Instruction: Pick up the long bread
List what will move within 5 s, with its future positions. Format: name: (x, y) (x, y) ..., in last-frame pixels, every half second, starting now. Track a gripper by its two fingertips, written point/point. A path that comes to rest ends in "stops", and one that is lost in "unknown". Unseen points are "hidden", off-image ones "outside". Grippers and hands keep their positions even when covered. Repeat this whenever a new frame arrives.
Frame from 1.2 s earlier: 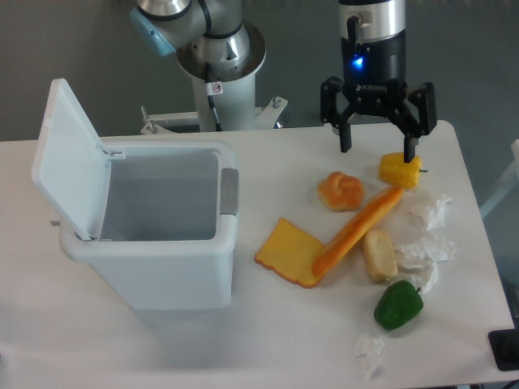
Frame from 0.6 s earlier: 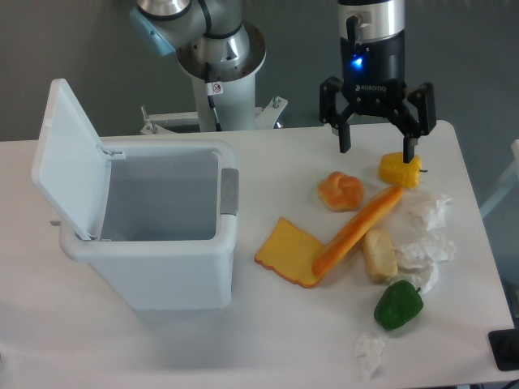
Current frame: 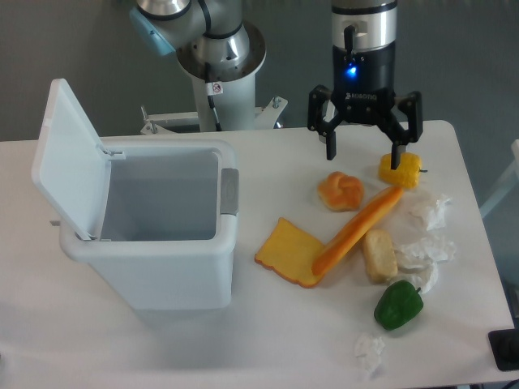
gripper: (395, 167)/(335, 159) (383, 174)/(326, 163) (376, 198)/(323, 183) (354, 238)/(305, 217) (347, 262)/(301, 238) (358, 268)/(315, 243) (352, 273)/(313, 246) (342, 276)/(310, 245) (337, 275)/(306, 244) (338, 273)/(309, 245) (330, 270)/(311, 251)

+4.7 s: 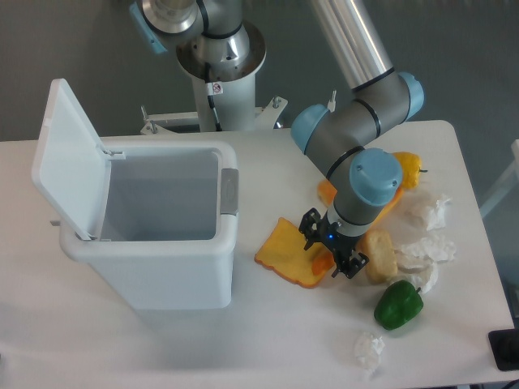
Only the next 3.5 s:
long orange baguette: (358, 230) (355, 231) (361, 235) (373, 231) (381, 214) (389, 191) (389, 173) (389, 169)
gripper: (335, 272)/(310, 248) (325, 268)/(313, 257) (329, 273)/(319, 264) (350, 271)/(338, 262) (350, 252)/(337, 243) (361, 227)/(348, 219) (361, 206)/(348, 198) (365, 201)/(352, 193)

